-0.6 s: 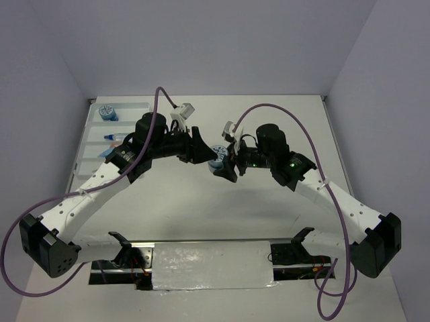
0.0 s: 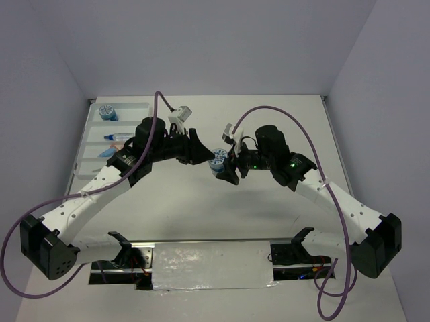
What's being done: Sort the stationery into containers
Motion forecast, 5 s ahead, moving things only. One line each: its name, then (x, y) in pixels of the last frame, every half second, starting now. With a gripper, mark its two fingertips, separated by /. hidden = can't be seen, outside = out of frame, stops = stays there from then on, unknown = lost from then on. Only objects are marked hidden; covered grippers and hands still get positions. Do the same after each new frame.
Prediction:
blue jar with patterned lid: (218, 162) (217, 157) (215, 152) (211, 151) (209, 152) (208, 153) (205, 158) (162, 126) (129, 103) (128, 108) (130, 111)
robot's left gripper: (206, 154)/(214, 156) (199, 153)/(214, 156) (197, 148)/(214, 150) (201, 152)/(218, 153) (202, 153)/(217, 155) (203, 153)/(217, 155) (194, 154)/(209, 155) (146, 123)/(163, 117) (119, 103)/(134, 96) (119, 107)/(134, 101) (113, 100)/(131, 90)
robot's right gripper: (215, 175)/(222, 159) (216, 175)/(222, 159) (211, 165)/(217, 148) (205, 165)/(212, 148) (206, 166)/(215, 150) (207, 167)/(216, 150) (204, 163)/(217, 141) (215, 168)/(229, 147) (215, 177)/(230, 157) (212, 181)/(226, 162) (212, 177)/(227, 158)

